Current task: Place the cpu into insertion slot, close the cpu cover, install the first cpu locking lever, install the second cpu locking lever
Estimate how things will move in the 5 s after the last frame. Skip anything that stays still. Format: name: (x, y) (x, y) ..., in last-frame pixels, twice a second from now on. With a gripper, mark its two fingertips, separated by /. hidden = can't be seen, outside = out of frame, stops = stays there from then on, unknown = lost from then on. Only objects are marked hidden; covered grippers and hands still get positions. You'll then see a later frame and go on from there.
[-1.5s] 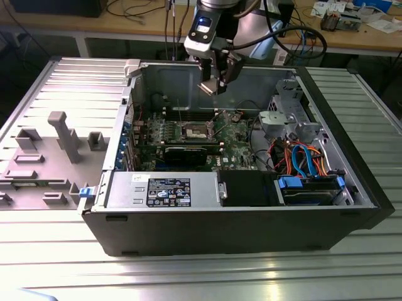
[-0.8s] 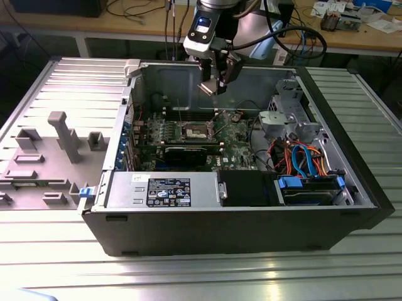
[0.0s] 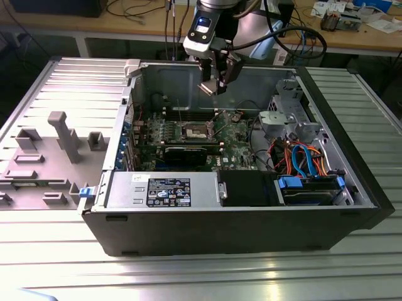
silver CPU chip: (211, 85) (211, 86) (211, 87) (211, 87) (209, 89) (208, 90) (208, 90) (208, 90) (207, 91) (206, 92) (206, 94)
gripper: (219, 93)/(207, 83) (218, 95)/(208, 84) (218, 95)/(208, 84) (218, 96)/(208, 84) (216, 96)/(207, 85) (214, 98)/(206, 86) (214, 98)/(206, 86) (214, 98)/(206, 86) (213, 99)/(206, 87) (211, 100)/(205, 88) (210, 103)/(205, 90)

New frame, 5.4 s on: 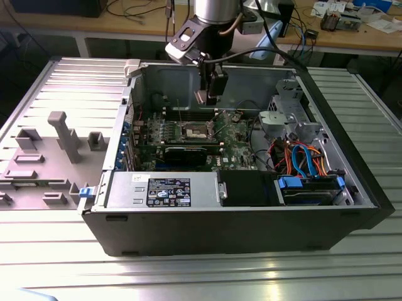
silver CPU chip: (205, 96) (205, 97) (205, 98) (205, 98) (205, 99) (205, 101) (204, 104) (203, 107) stops
gripper: (210, 104)/(205, 92) (209, 106)/(205, 93) (209, 106)/(205, 93) (209, 106)/(205, 93) (209, 106)/(205, 94) (209, 108)/(205, 96) (207, 112)/(206, 99) (204, 115)/(203, 103) stops

